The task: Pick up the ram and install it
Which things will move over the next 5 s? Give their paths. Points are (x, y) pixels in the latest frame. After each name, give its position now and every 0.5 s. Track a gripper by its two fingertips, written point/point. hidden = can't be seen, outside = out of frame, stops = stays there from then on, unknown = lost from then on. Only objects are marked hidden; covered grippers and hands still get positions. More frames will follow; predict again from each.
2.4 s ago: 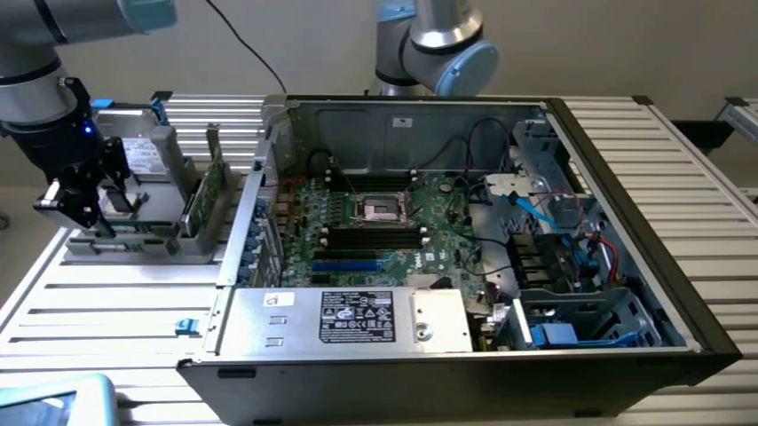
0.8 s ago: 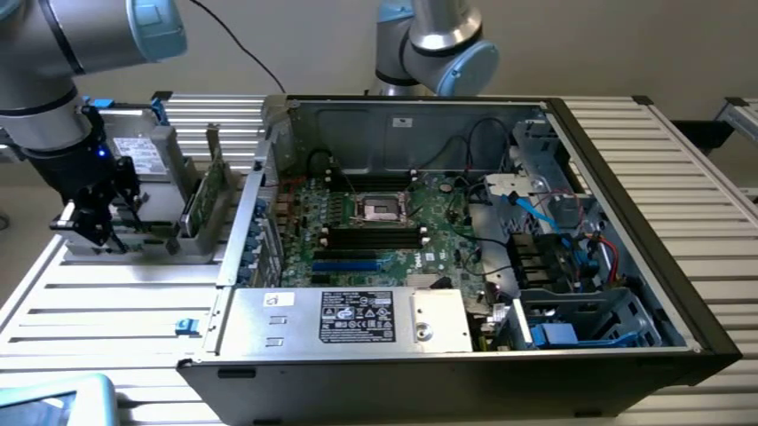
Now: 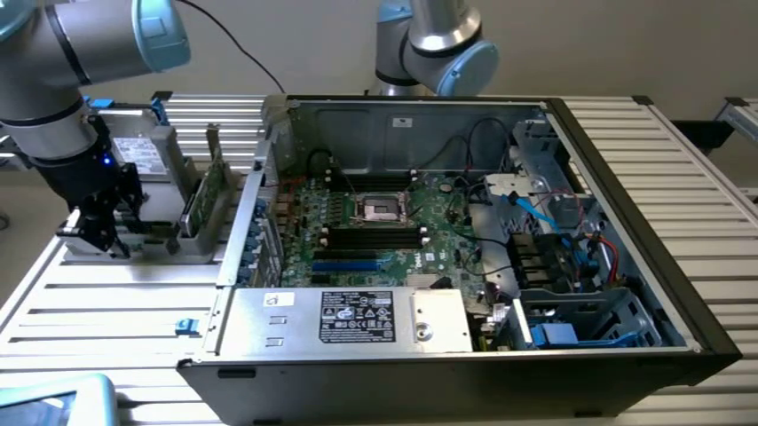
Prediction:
green RAM stick: (121, 241) (121, 241) (121, 241) (119, 240) (115, 234) (108, 227) (102, 219) (96, 212) (87, 201) (82, 189) (84, 175)
gripper: (137, 233)/(122, 256) (137, 233)/(122, 256) (135, 238)/(126, 253) (131, 244)/(129, 247) (128, 238)/(126, 241) (121, 228)/(119, 231) (113, 217)/(111, 219) (109, 210)/(107, 212) (102, 200)/(101, 203) (96, 187)/(94, 190) (96, 174)/(94, 177)

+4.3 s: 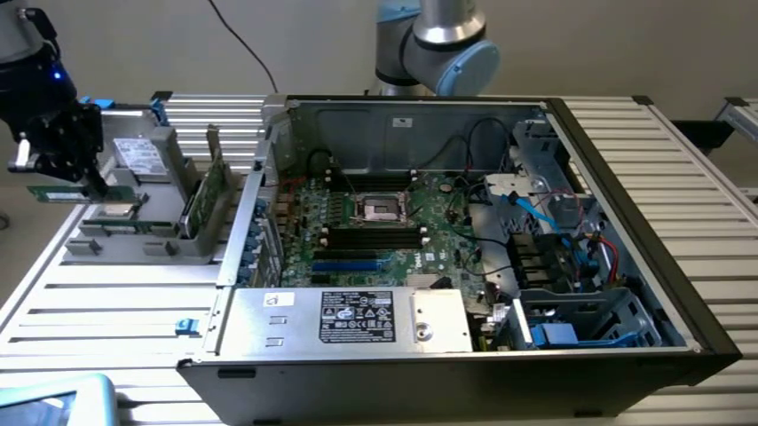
green RAM stick: (82, 194) (83, 181) (85, 167) (89, 154) (100, 141) (116, 132) (134, 126) (153, 120) (174, 115) (194, 113) (213, 112)
gripper: (98, 193)/(96, 195) (96, 179)/(94, 182) (98, 166)/(96, 168) (105, 152)/(103, 155) (116, 139)/(114, 141) (133, 130)/(131, 132) (152, 123)/(150, 126) (171, 118)/(170, 120) (191, 113)/(189, 115) (211, 110)/(210, 113) (231, 110)/(230, 113)

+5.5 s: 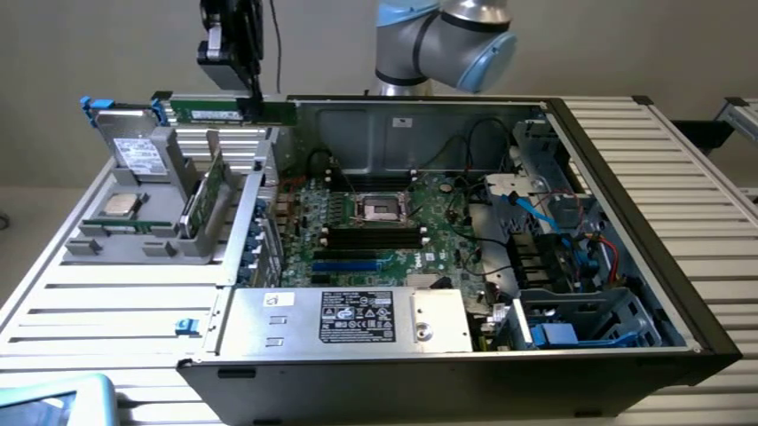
green RAM stick: (233, 112) (254, 112) (276, 112) (298, 113) (319, 114) (340, 115) (359, 114) (366, 112) stops
gripper: (252, 110)/(251, 113) (272, 110)/(272, 112) (294, 110)/(293, 112) (315, 110)/(314, 112) (336, 110)/(336, 113) (357, 113)/(357, 115) (375, 111)/(375, 113) (383, 108)/(383, 110) stops

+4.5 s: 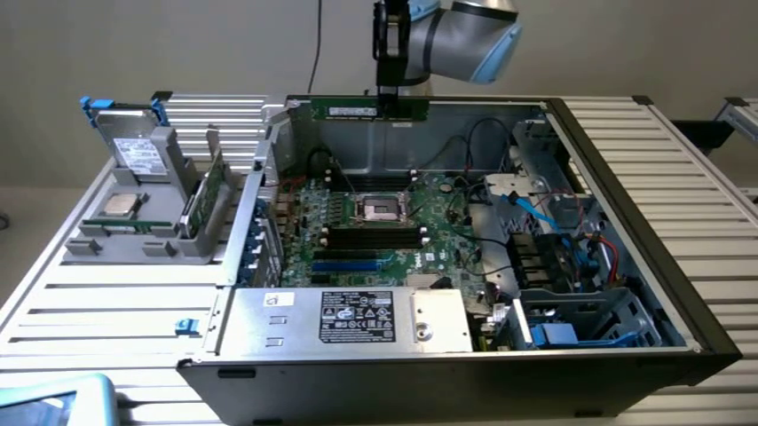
green RAM stick: (370, 109) (370, 109) (370, 109) (370, 114) (370, 120) (370, 128) (370, 133) (370, 139) (371, 144) (371, 149) (371, 154)
gripper: (386, 106)/(386, 109) (386, 106)/(386, 109) (386, 106)/(386, 109) (386, 110)/(386, 112) (385, 117)/(385, 119) (385, 124)/(385, 126) (386, 131)/(386, 134) (386, 138)/(386, 141) (386, 142)/(386, 144) (386, 144)/(386, 147) (386, 150)/(386, 152)

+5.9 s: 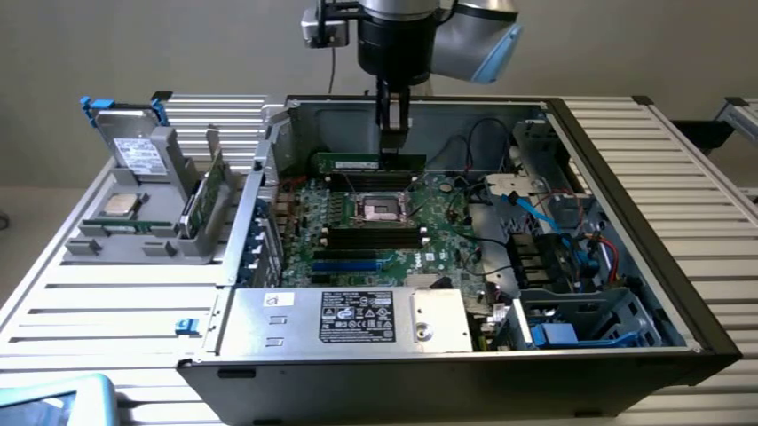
green RAM stick: (372, 163) (372, 168) (372, 174) (373, 179) (373, 184) (373, 189) (374, 194) (374, 199) (374, 203) (374, 205) (374, 209)
gripper: (387, 160)/(387, 163) (387, 166)/(387, 168) (387, 171)/(387, 174) (387, 177)/(387, 179) (388, 182)/(388, 184) (388, 187)/(388, 189) (387, 192)/(387, 194) (387, 197)/(387, 199) (387, 201)/(387, 204) stops

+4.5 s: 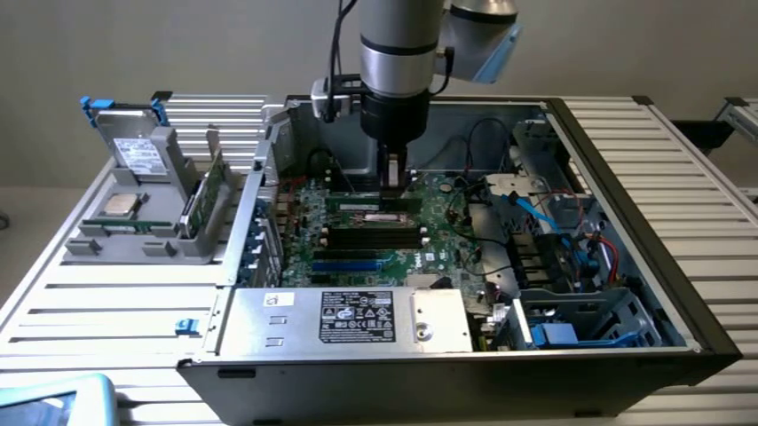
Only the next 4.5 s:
green RAM stick: (374, 205) (374, 209) (374, 213) (374, 217) (374, 219) stops
gripper: (387, 203)/(387, 206) (387, 207)/(387, 209) (388, 209)/(388, 212) (388, 213)/(388, 215) (388, 215)/(388, 218) (388, 218)/(388, 220) stops

